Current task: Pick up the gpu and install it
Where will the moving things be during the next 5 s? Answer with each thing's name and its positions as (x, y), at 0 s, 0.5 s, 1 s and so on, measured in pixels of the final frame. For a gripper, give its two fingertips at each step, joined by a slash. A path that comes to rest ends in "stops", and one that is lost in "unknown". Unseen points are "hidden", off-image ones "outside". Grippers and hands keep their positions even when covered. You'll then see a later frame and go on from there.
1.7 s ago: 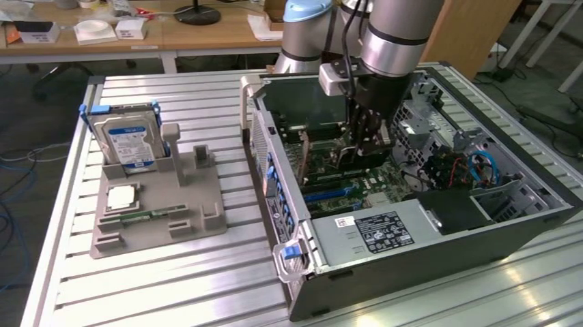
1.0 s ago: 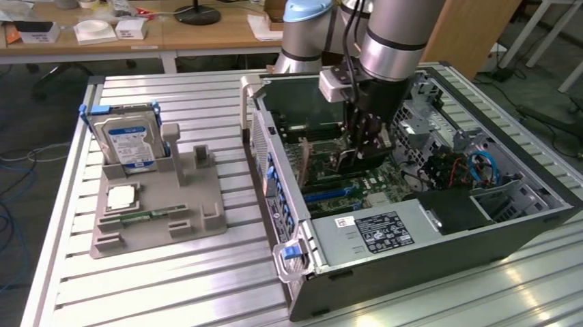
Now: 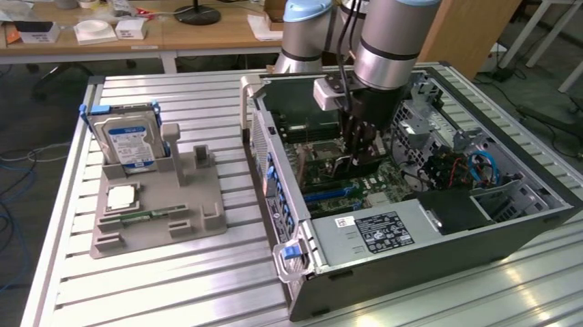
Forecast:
graphics card: (340, 163) (337, 167) (335, 169) (333, 172) (332, 173) stops
gripper: (347, 163)/(351, 170) (344, 166)/(348, 173) (341, 168)/(345, 175) (339, 171)/(343, 177) (338, 174)/(341, 180) (335, 176)/(338, 183) stops

